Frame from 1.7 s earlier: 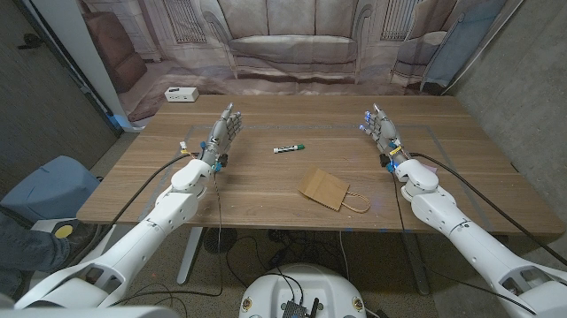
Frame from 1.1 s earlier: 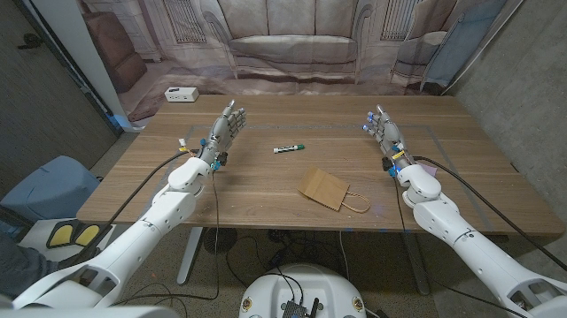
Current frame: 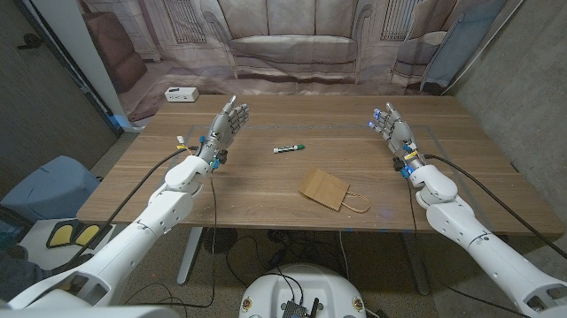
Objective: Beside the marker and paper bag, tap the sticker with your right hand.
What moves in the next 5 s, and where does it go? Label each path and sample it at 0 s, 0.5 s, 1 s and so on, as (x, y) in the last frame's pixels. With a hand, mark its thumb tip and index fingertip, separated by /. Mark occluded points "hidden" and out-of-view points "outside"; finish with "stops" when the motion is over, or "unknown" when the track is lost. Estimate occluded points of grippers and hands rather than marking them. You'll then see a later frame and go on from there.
left robot hand: (235, 96)/(245, 105) (236, 96)/(247, 105) (237, 96)/(248, 104) (240, 96)/(250, 104) (243, 95)/(252, 104) (246, 94)/(254, 103) (249, 92)/(256, 101) (251, 92)/(258, 100) stops
right robot hand: (388, 103)/(377, 110) (395, 104)/(383, 110) (402, 105)/(389, 110) (412, 108)/(398, 113) (424, 112)/(408, 117) (435, 117)/(418, 122) (446, 122)/(428, 127) (455, 127)/(437, 132) (463, 133)/(446, 138) (465, 137)/(450, 140) (464, 140)/(453, 141)

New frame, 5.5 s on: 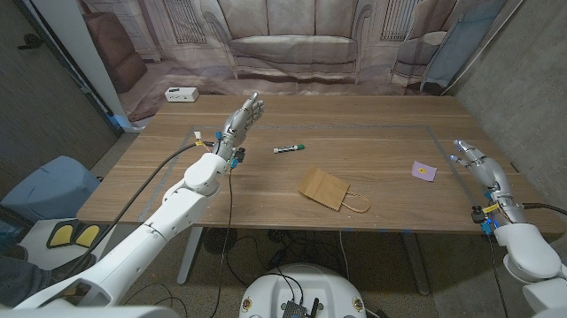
right robot hand: (460, 142)/(456, 141) (453, 144)/(458, 139) (440, 146)/(454, 136) (428, 150)/(447, 135) (420, 151)/(439, 134) (417, 151)/(434, 136) (415, 152)/(431, 141) (414, 154)/(429, 145) (413, 155)/(427, 149) (412, 159)/(426, 154) (411, 162)/(425, 157)

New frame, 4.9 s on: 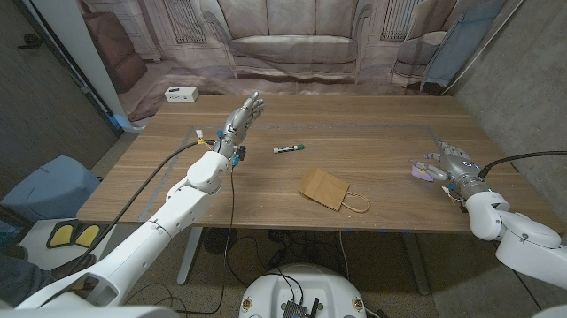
right robot hand: (411, 162)/(425, 156) (413, 163)/(424, 161) (412, 167)/(423, 164) (411, 171)/(423, 167) (410, 172)/(423, 168) stops

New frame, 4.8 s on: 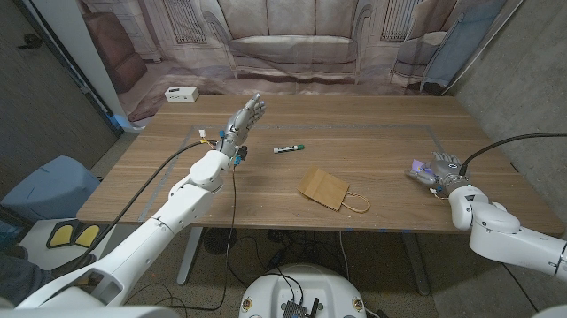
right robot hand: (406, 172)/(422, 169) (408, 172)/(423, 169) (409, 172)/(423, 168) (411, 171)/(425, 165) (413, 169)/(426, 160) (414, 166)/(430, 150) (413, 163)/(432, 141) (408, 157)/(429, 135) (403, 148)/(425, 129) (400, 141)/(421, 125) (399, 134)/(417, 121)

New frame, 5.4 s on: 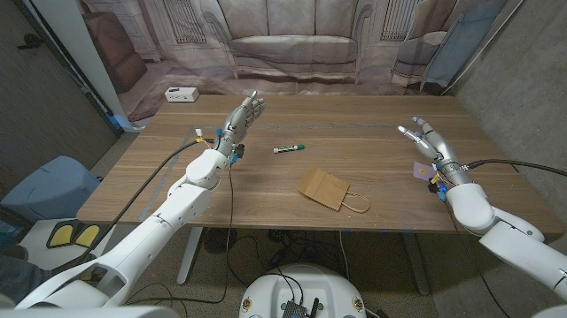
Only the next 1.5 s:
right robot hand: (399, 128)/(414, 118) (399, 123)/(407, 116) (399, 117)/(400, 114) (400, 112)/(393, 112)

